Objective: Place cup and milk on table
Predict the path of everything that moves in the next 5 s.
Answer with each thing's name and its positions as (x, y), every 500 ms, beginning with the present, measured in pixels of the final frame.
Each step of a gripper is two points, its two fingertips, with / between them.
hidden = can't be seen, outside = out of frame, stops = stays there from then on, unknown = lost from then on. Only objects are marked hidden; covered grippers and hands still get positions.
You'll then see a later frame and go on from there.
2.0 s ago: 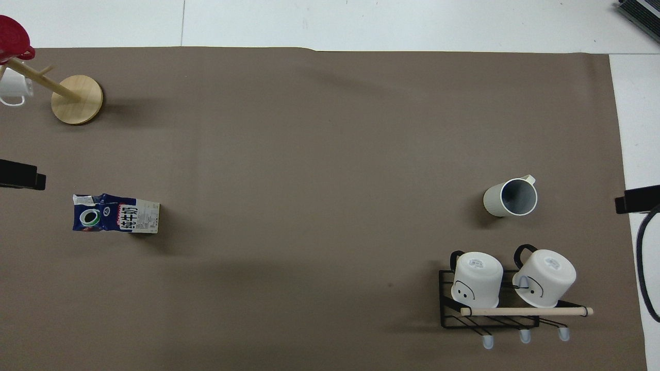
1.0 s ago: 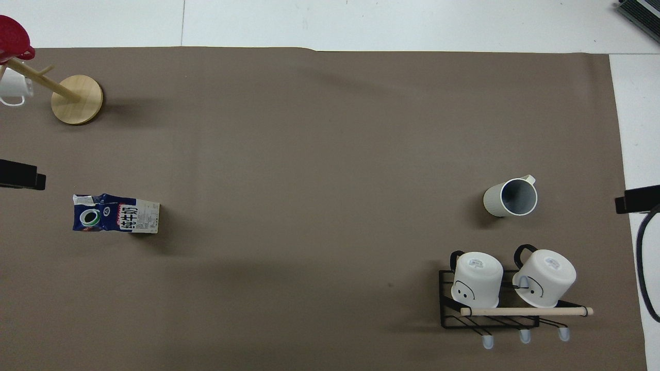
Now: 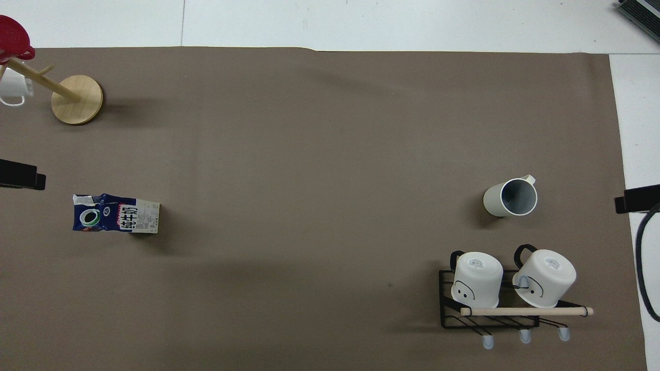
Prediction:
blue and white milk carton: (117, 214) (117, 214) (117, 214) (117, 214) (117, 214) (117, 214) (117, 214) (117, 214) (117, 214) (115, 212) (106, 202)
white cup with grey interior: (510, 198) (510, 198) (510, 198) (510, 198) (510, 198) (510, 198) (510, 198) (510, 198) (510, 198) (494, 181) (429, 180)
robot's left gripper: (37, 182)/outside (37, 182)/outside (37, 182)/outside (37, 182)/outside (55, 197)/outside (85, 211)/(33, 212) (104, 213)/(56, 215) (119, 222)/(75, 223) (114, 220)/(84, 221) (107, 216)/(87, 216) (99, 205)/(77, 205)
robot's right gripper: outside/(621, 205) (654, 198)/(594, 197) (594, 184)/(543, 182) (547, 183)/(505, 180) (522, 189)/(483, 185) (513, 190)/(476, 187) (509, 190)/(477, 187) (506, 192)/(481, 190) (495, 189)/(494, 189) (481, 169)/(479, 168) (416, 167)/(414, 166)

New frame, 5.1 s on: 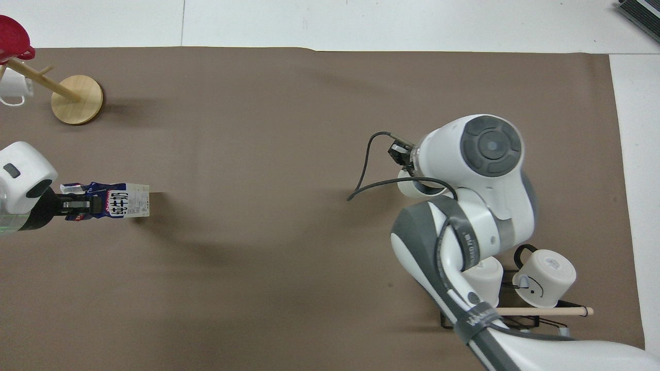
blue and white milk carton: (105, 201) (93, 187) (100, 176) (101, 176) (102, 176) (102, 176) (120, 180) (175, 190) (240, 203) (274, 208) (288, 214)
white cup with grey interior: (422, 180) hidden hidden hidden hidden hidden hidden (337, 205) stops
robot's left gripper: (98, 204)/(76, 204) (84, 190)/(61, 190) (93, 179)/(69, 180) (94, 179)/(70, 180) (95, 179)/(71, 180) (95, 179)/(71, 181) (106, 181)/(82, 183) (175, 191)/(151, 193) (243, 205)/(221, 207) (286, 210)/(266, 213) (297, 214)/(274, 219)
robot's right gripper: (407, 168)/(406, 167) (354, 189)/(352, 188) (337, 195)/(335, 194) (330, 199)/(328, 198) (329, 197)/(327, 196) (331, 198)/(323, 192) (345, 194)/(316, 171) (412, 182)/(372, 163) (509, 181)/(462, 173) (591, 174)/(541, 172) (646, 179)/(591, 179)

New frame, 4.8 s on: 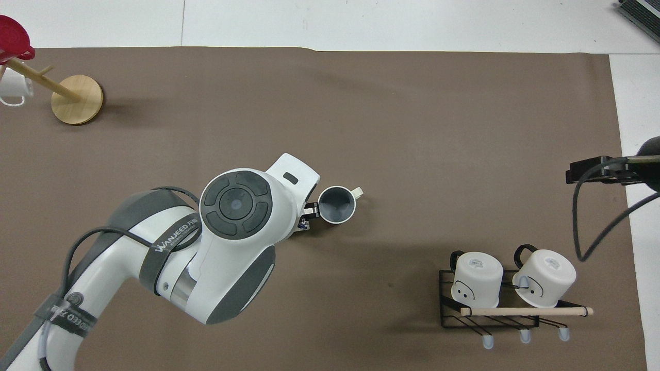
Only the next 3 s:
robot's left gripper: (297, 215)/(276, 219) (306, 211)/(263, 219) (269, 202)/(220, 211) (148, 216)/(91, 215) (78, 220)/(17, 217) (61, 209)/outside (60, 200)/outside
robot's right gripper: (620, 177)/(568, 176) outside/(619, 183) outside/(628, 184) outside/(619, 188) outside/(618, 191) stops

